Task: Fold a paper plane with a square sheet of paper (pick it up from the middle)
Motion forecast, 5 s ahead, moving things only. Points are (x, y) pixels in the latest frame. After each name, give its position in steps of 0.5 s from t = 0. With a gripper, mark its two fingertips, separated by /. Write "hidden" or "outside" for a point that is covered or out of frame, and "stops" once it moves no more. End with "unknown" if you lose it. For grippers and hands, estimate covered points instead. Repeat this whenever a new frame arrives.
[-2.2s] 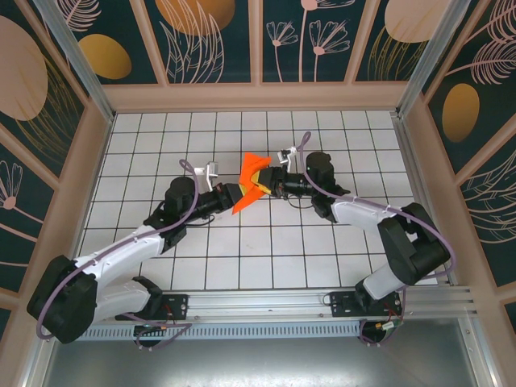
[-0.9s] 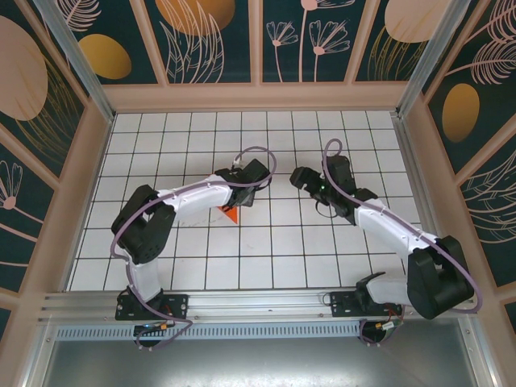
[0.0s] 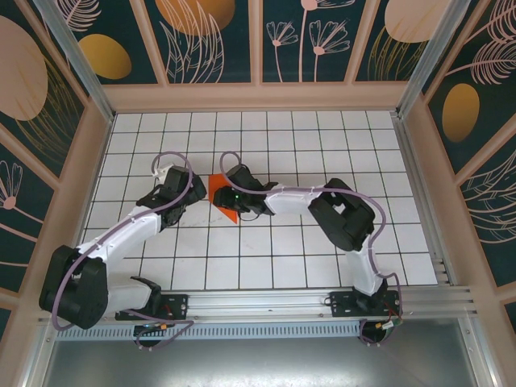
orange folded paper: (224, 194) (233, 205) (246, 212) stops
robot's left gripper: (169, 197)/(195, 185) (174, 198)/(199, 186) (196, 200)/(218, 190) (207, 209)/(225, 197) (220, 215)/(235, 204) (229, 221)/(241, 211) (233, 223)/(241, 216) (237, 223)/(243, 217) (242, 219)/(243, 218) stops
robot's right gripper: (217, 200)/(228, 202) (234, 218)/(244, 215) (245, 208)/(255, 208) (250, 212)/(257, 214) (255, 212)/(262, 215) (255, 211)/(262, 215) (256, 211)/(262, 215) (256, 211)/(262, 215) (252, 210)/(262, 214) (267, 209)/(284, 204) (254, 231)/(266, 215)

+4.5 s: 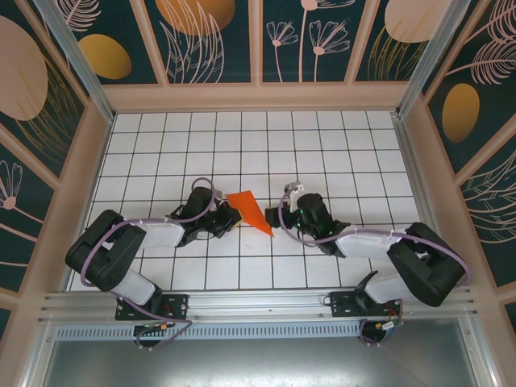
robot's left gripper: (242, 219)/(243, 218) (243, 217)/(243, 216) (243, 217)/(243, 217) (244, 214)/(245, 213) (231, 208)/(239, 200) (237, 212)/(239, 209) (238, 212)/(240, 210) (238, 213)/(239, 212) (221, 205)/(231, 195) (220, 216)/(229, 208) (227, 217)/(232, 212)
robot's right gripper: (267, 209)/(283, 204) (254, 231)/(266, 215) (251, 224)/(259, 212) (253, 219)/(257, 214) (251, 219)/(254, 216) (250, 221)/(254, 216) (246, 219)/(251, 213) (247, 218)/(249, 214) (245, 221)/(247, 220) (242, 218)/(243, 217) (241, 221)/(242, 221)

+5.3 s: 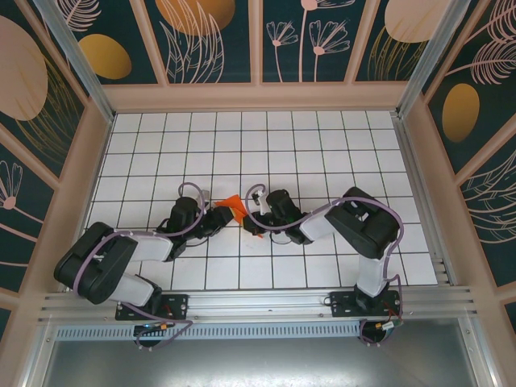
robot's left gripper: (231, 218)/(235, 214) (236, 215)/(240, 211) (237, 215)/(241, 211) (238, 215)/(241, 212) (238, 215)/(241, 212) (238, 215)/(241, 212) (238, 214)/(242, 211) (239, 214)/(243, 210) (244, 217)/(247, 214) stops
robot's right gripper: (243, 222)/(244, 221) (242, 222)/(244, 222) (243, 223)/(247, 222) (247, 227)/(250, 226) (248, 228)/(249, 228) (249, 227)/(252, 227) (251, 229)/(253, 229) (252, 230)/(253, 230) stops

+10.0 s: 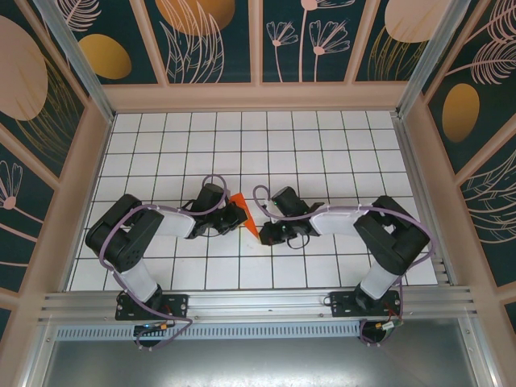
robot's left gripper: (245, 220)/(247, 218) (245, 220)/(247, 218) (245, 220)/(247, 218) (246, 219)/(247, 218) (246, 215)/(248, 213) (235, 198)/(241, 196) stops
robot's right gripper: (261, 240)/(261, 240) (252, 231)/(252, 231) (261, 241)/(261, 241) (253, 224)/(253, 224) (253, 229)/(253, 229) (252, 229)/(253, 228) (251, 228)/(252, 228) (252, 229)/(252, 228) (251, 227)/(251, 227) (242, 217)/(243, 217) (244, 219)/(244, 219)

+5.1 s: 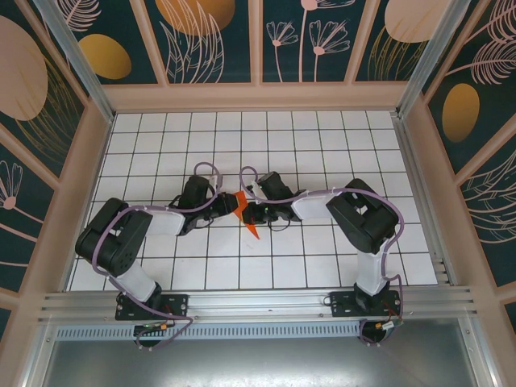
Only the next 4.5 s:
robot's left gripper: (235, 202)/(238, 201) (239, 211)/(240, 210) (235, 205)/(236, 205) (212, 190)/(212, 190) (222, 191)/(222, 190) (233, 203)/(233, 202) (232, 203)/(233, 202) (232, 202)/(233, 202) (233, 201)/(233, 201) (225, 191)/(238, 185)
robot's right gripper: (244, 219)/(244, 219) (244, 219)/(244, 219) (245, 220)/(245, 220) (246, 220)/(246, 220) (246, 220)/(246, 220) (246, 219)/(246, 219) (239, 211)/(239, 211) (247, 226)/(247, 226) (258, 241)/(258, 241) (268, 201)/(281, 201)

